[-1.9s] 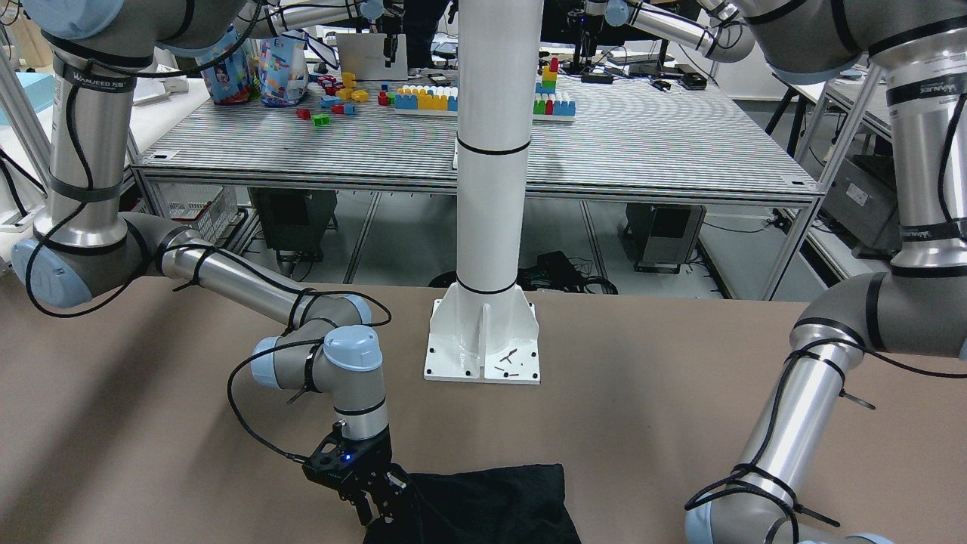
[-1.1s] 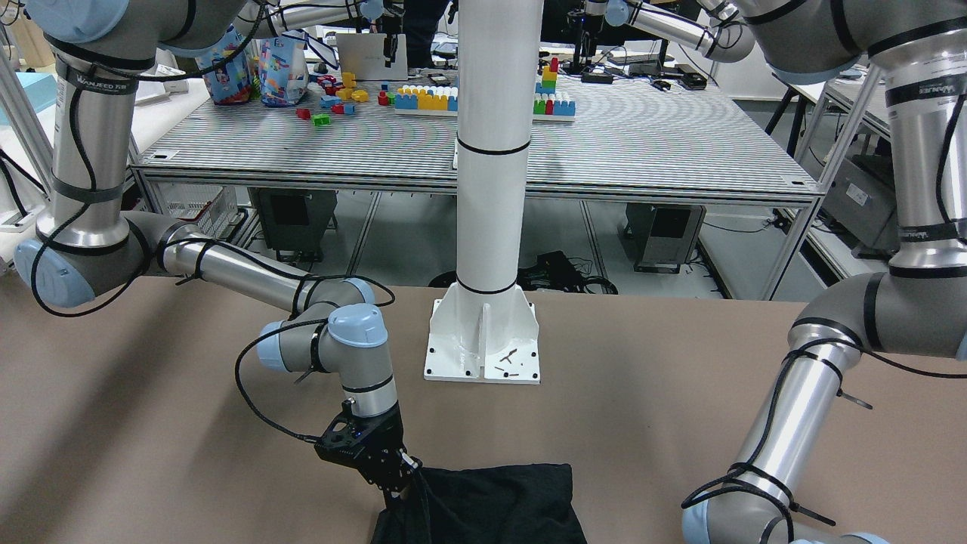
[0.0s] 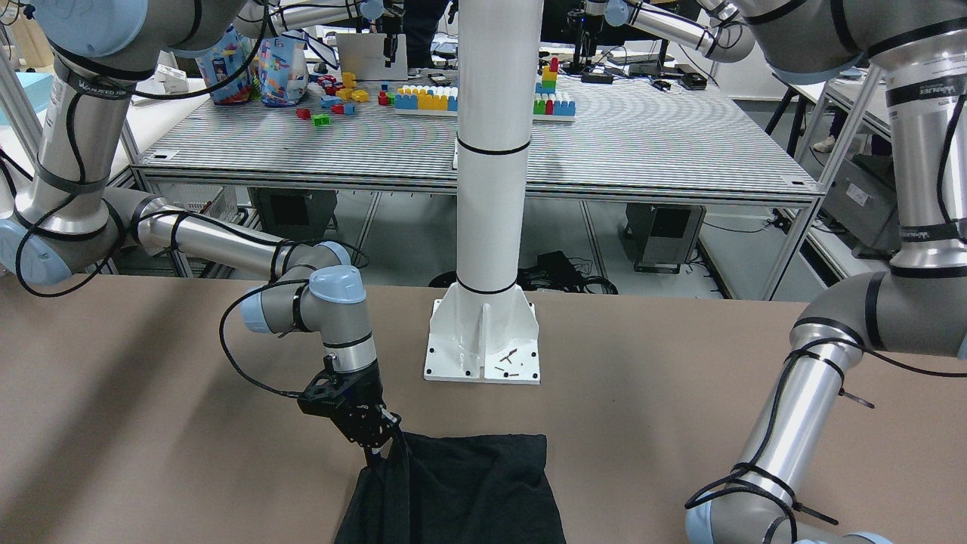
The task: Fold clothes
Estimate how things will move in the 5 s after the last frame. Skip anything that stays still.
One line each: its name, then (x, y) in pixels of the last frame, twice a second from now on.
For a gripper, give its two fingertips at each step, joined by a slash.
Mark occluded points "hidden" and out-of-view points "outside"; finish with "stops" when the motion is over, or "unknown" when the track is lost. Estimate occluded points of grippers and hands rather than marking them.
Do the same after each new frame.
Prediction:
left gripper: (378, 456)/(387, 455) (345, 467)/(381, 464) (338, 481)/(389, 481) (350, 497)/(405, 503) (360, 509)/(420, 521) (361, 509)/(429, 524) (352, 522)/(420, 532) (340, 538)/(406, 541) (351, 534)/(419, 539) (365, 529)/(434, 534) outside

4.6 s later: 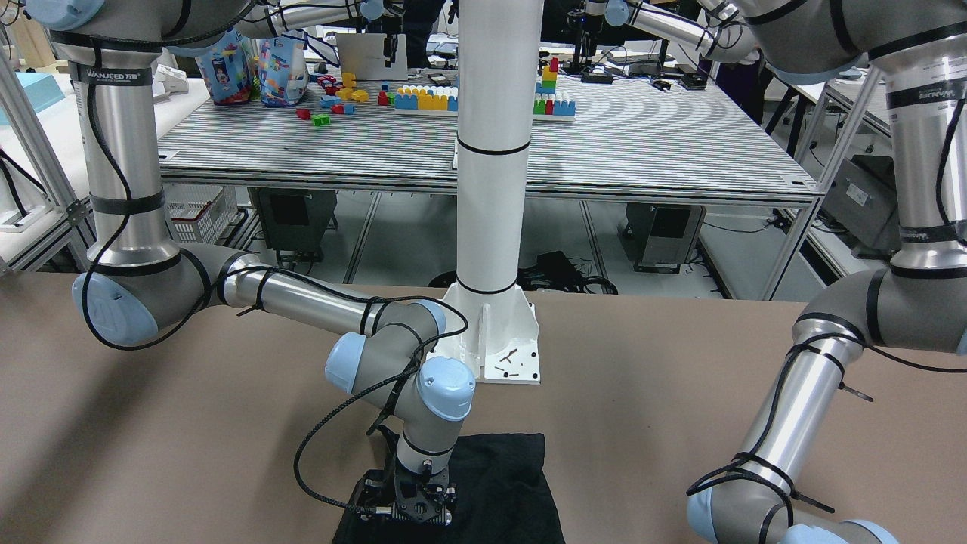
black garment: (452, 493) (445, 493) (435, 492) (433, 491) (436, 491) (436, 490) stops
left gripper: (369, 527)/(438, 533) outside outside outside (349, 502)/(358, 502) (347, 493)/(356, 493) (344, 480)/(352, 480) (341, 468)/(349, 468) (336, 470)/(354, 470) (329, 480)/(363, 480) outside

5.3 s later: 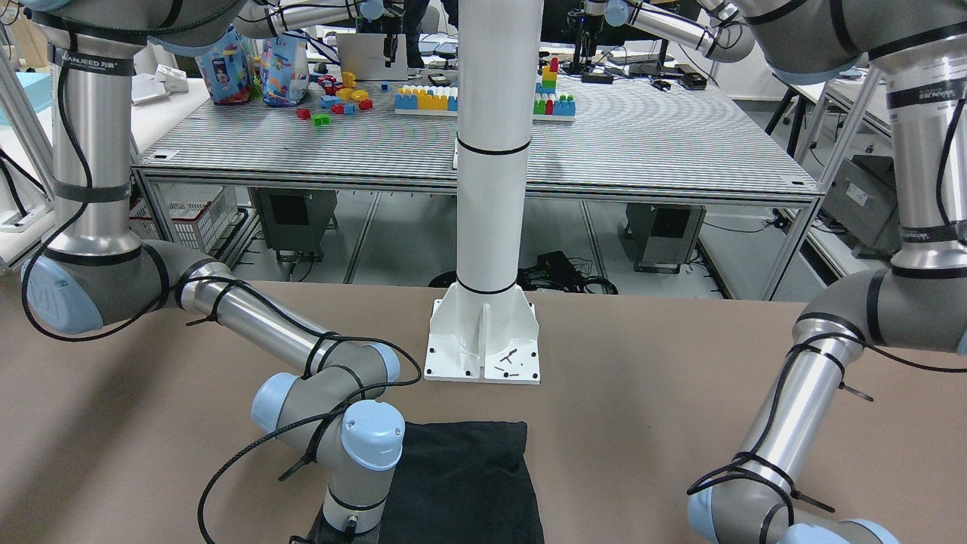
left gripper: outside outside outside (290, 523)/(357, 517) (338, 494)/(394, 496) (374, 472)/(423, 480) stops
right gripper: outside outside outside outside (598, 524)/(648, 533) (581, 503)/(628, 515) (547, 461)/(587, 477) (516, 424)/(550, 444) (509, 421)/(542, 439) (504, 419)/(534, 435) (507, 419)/(529, 433)

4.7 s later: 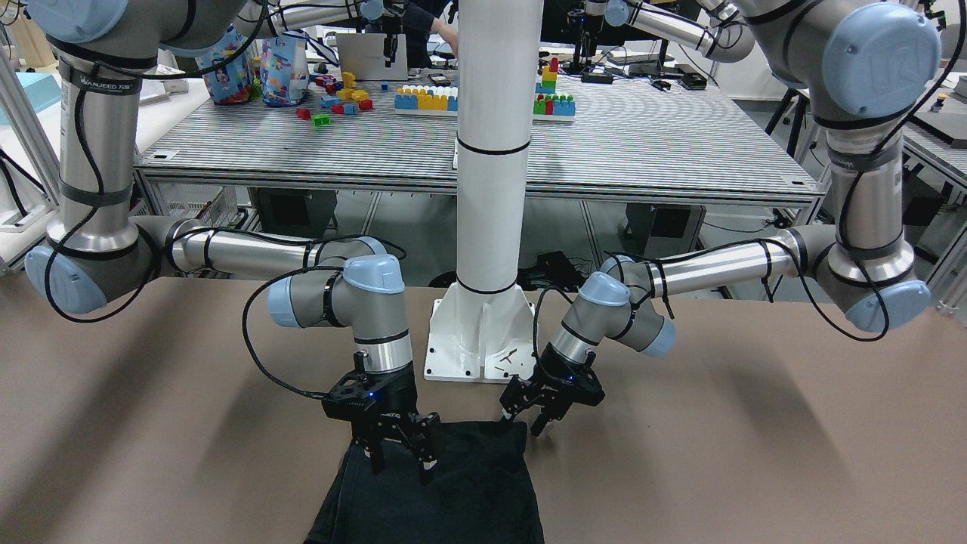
left gripper: (378, 470)/(428, 478) (377, 471)/(427, 478) (373, 471)/(423, 477) (369, 466)/(414, 470) (364, 457)/(402, 461) (359, 449)/(390, 452) (347, 450)/(379, 455) (342, 452)/(370, 457) (347, 455)/(367, 459) (351, 459)/(363, 461) (359, 449)/(366, 451)
right gripper: (505, 419)/(533, 435) (509, 420)/(526, 431) (511, 417)/(519, 424) (511, 417)/(517, 421) (513, 418)/(519, 423) (514, 420)/(520, 425) (516, 421)/(522, 426) (517, 422)/(523, 426) (517, 422)/(523, 426) (517, 422)/(523, 426) (515, 412)/(521, 417)

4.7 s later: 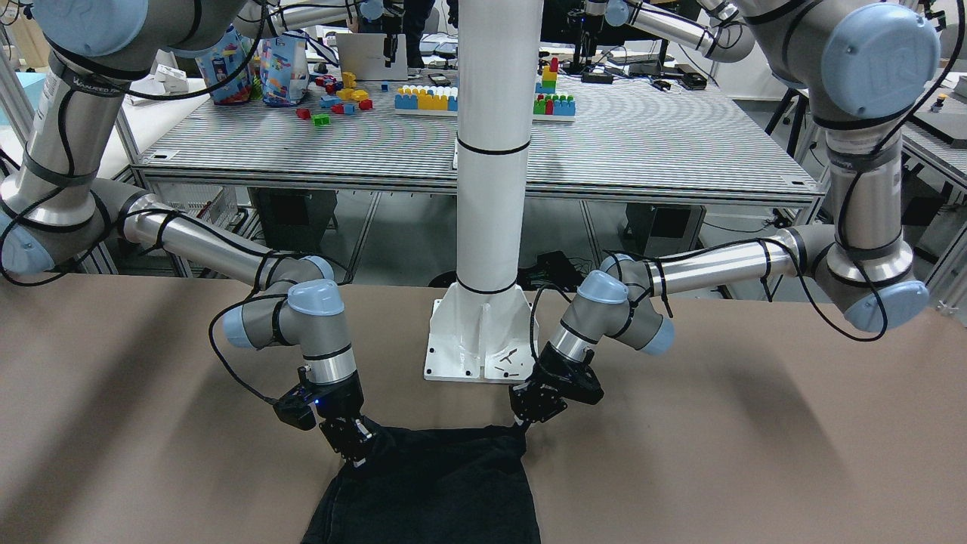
black garment: (429, 488) (431, 483) (437, 475) (439, 480) (434, 507) (429, 527) (423, 529) stops
left gripper: (354, 461)/(361, 462) (364, 439)/(370, 441) (368, 430)/(375, 431) (362, 446)/(374, 446) (340, 502)/(366, 502) (327, 542)/(364, 542) (339, 542)/(381, 542) (352, 541)/(397, 541) outside outside outside

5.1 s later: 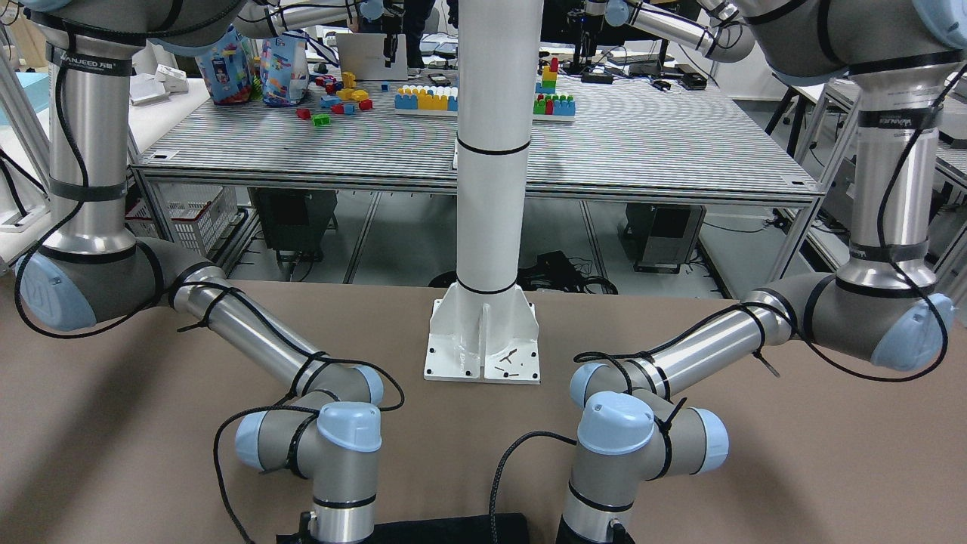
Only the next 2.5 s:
black garment: (417, 532) (466, 539) (486, 542) stops

